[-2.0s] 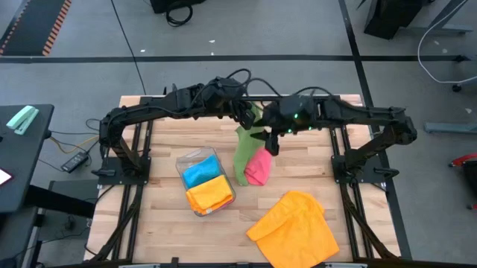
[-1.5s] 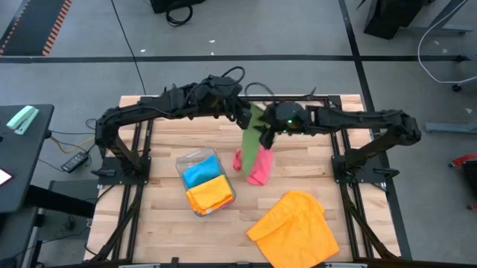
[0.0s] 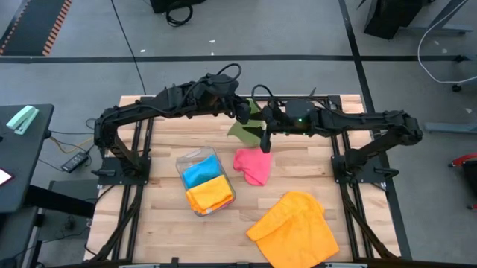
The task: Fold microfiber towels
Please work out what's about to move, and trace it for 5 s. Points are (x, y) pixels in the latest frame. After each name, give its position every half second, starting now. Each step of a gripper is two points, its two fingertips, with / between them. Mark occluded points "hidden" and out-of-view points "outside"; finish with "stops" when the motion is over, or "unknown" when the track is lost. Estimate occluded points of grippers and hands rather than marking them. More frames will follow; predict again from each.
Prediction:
green microfiber towel: (247, 125) (256, 115) (254, 113) (239, 144) (240, 166) (240, 163) (239, 160) (242, 152) (252, 142) (268, 137) (280, 129)
robot's left gripper: (251, 101)/(251, 101) (254, 99)/(254, 100) (253, 104)/(253, 104) (254, 120)/(254, 120) (239, 147)/(239, 147) (240, 147)/(240, 147) (238, 146)/(238, 146) (238, 145)/(238, 145) (237, 126)/(237, 127) (242, 153)/(242, 153) (262, 148)/(262, 148)
robot's right gripper: (243, 127)/(245, 117) (259, 98)/(266, 91) (256, 102)/(260, 94) (252, 114)/(255, 105) (251, 149)/(249, 139) (247, 155)/(246, 145) (259, 163)/(258, 155) (260, 154)/(260, 154) (279, 121)/(279, 120) (305, 149)/(304, 149) (301, 140)/(301, 140)

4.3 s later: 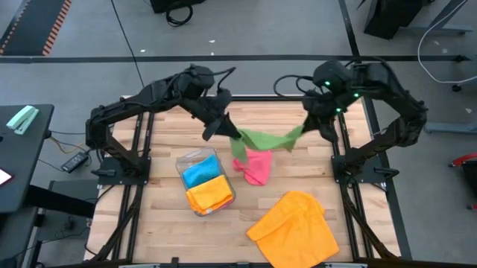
green microfiber towel: (263, 141) (276, 133) (288, 124) (300, 116) (291, 130) (285, 139) (283, 141) (277, 140) (276, 136) (274, 132) (275, 123)
robot's left gripper: (241, 139)/(241, 139) (254, 163)/(254, 164) (280, 139)/(280, 139) (300, 116)/(300, 116) (289, 135)/(290, 136) (270, 149)/(272, 151) (255, 142)/(259, 149) (243, 134)/(246, 140) (253, 125)/(257, 134) (260, 133)/(263, 141) (261, 136)/(262, 141)
robot's right gripper: (299, 132)/(299, 132) (301, 152)/(301, 152) (307, 120)/(307, 120) (316, 84)/(317, 84) (300, 103)/(300, 102) (285, 116)/(285, 116) (271, 113)/(271, 113) (262, 117)/(262, 116) (266, 118)/(266, 118) (273, 104)/(273, 104) (277, 96)/(277, 95)

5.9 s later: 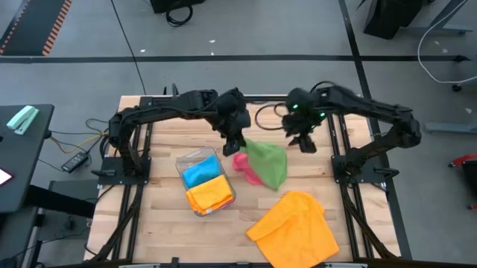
green microfiber towel: (267, 162) (265, 163) (264, 164) (265, 164) (265, 164) (265, 164) (265, 164) (264, 163) (264, 163) (263, 153) (262, 130)
robot's left gripper: (246, 145)/(246, 146) (242, 152)/(242, 153) (242, 153)/(242, 154) (242, 153)/(242, 154) (244, 152)/(244, 152) (244, 152)/(244, 152) (245, 152)/(245, 153) (244, 154)/(244, 155) (244, 154)/(245, 155) (243, 131)/(243, 131) (251, 112)/(251, 113)
robot's right gripper: (289, 146)/(287, 137) (266, 153)/(266, 145) (271, 167)/(271, 161) (271, 168)/(272, 161) (266, 169)/(266, 164) (260, 163)/(259, 156) (268, 164)/(269, 158) (260, 166)/(258, 160) (256, 160)/(256, 156) (262, 141)/(262, 141) (283, 124)/(283, 124)

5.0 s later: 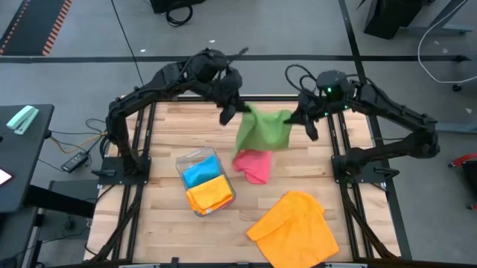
green microfiber towel: (262, 130) (265, 89) (269, 112) (270, 129) (271, 139) (271, 149) stops
robot's left gripper: (251, 112)/(251, 113) (250, 64)/(250, 65) (254, 111)/(254, 112) (255, 149)/(255, 151) (249, 152)/(249, 157) (254, 158)/(255, 163) (250, 165)/(251, 169) stops
robot's right gripper: (283, 124)/(283, 124) (293, 79)/(293, 79) (291, 116)/(291, 116) (294, 147)/(294, 147) (301, 154)/(301, 153) (294, 150)/(295, 144) (289, 134)/(292, 124) (286, 131)/(289, 122) (285, 130)/(287, 124) (289, 127)/(290, 125) (293, 116)/(294, 115)

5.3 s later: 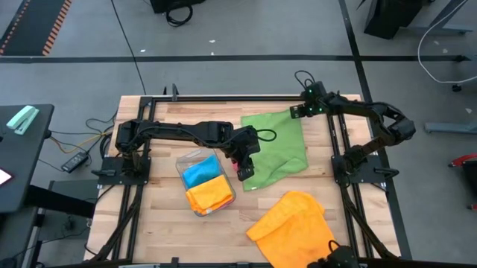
green microfiber towel: (273, 149) (273, 149) (273, 149) (274, 149) (273, 148) (271, 145) (269, 141) (268, 139) stops
robot's left gripper: (253, 166)/(253, 168) (253, 168)/(253, 170) (253, 168)/(254, 170) (253, 168)/(254, 170) (253, 168)/(254, 170) (253, 164)/(254, 165) (252, 154)/(254, 162) (256, 148)/(258, 156) (256, 153)/(258, 159) (249, 161)/(250, 163) (251, 157)/(251, 157)
robot's right gripper: (296, 112)/(298, 112) (287, 120)/(293, 117) (293, 160)/(298, 156) (296, 165)/(300, 161) (294, 161)/(294, 161) (290, 147)/(290, 147) (288, 129)/(288, 129) (289, 128)/(289, 128) (292, 128)/(292, 128) stops

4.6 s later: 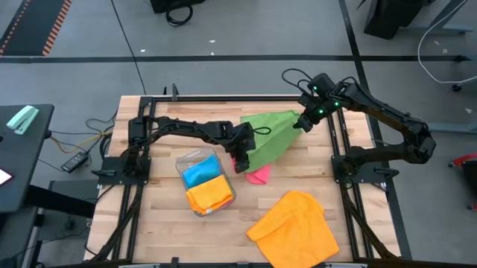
green microfiber towel: (268, 138) (270, 135) (272, 130) stops
robot's left gripper: (249, 163)/(249, 164) (251, 150)/(251, 150) (247, 125)/(247, 126) (250, 119)/(250, 119) (248, 116)/(248, 117) (246, 110)/(248, 120) (245, 134)/(243, 143) (247, 140)/(246, 151) (245, 139)/(245, 148) (246, 145)/(246, 145) (252, 142)/(252, 142)
robot's right gripper: (293, 128)/(293, 128) (296, 123)/(297, 123) (300, 111)/(300, 111) (301, 110)/(301, 110) (299, 108)/(300, 107) (296, 113)/(301, 110) (278, 123)/(280, 117) (276, 123)/(280, 118) (273, 127)/(277, 122) (271, 135)/(274, 130) (263, 146)/(265, 138)

